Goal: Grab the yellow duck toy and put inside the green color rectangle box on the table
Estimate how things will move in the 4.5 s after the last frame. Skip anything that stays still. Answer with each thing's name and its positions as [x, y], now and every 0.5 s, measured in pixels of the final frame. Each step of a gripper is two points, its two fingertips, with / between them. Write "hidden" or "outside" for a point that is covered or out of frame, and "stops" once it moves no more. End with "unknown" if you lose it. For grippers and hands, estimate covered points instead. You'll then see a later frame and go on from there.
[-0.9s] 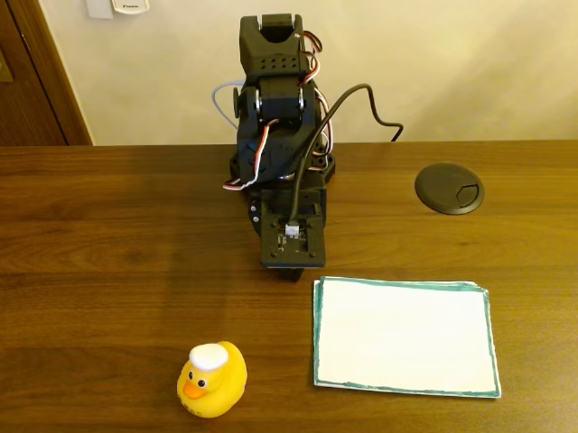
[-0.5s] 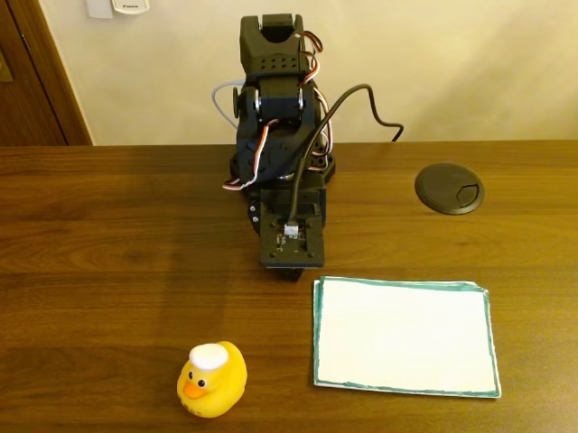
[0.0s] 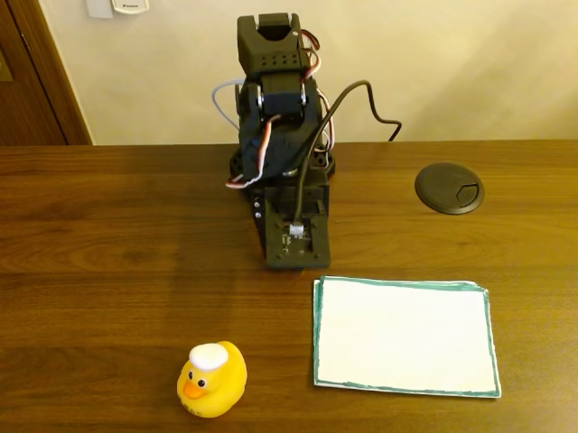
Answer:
yellow rubber duck: [212, 379] [212, 379] [212, 379] [212, 379] [226, 366] [266, 352] [343, 337] [406, 325] stops
gripper: [294, 266]/[279, 265] [247, 271]/[168, 266] [239, 382]/[157, 362] [223, 413]/[164, 388] [247, 428]/[221, 418] [297, 332]/[273, 329] [450, 324]/[427, 331] [437, 329]/[377, 350] [326, 297]/[320, 297] [272, 286]/[272, 286]

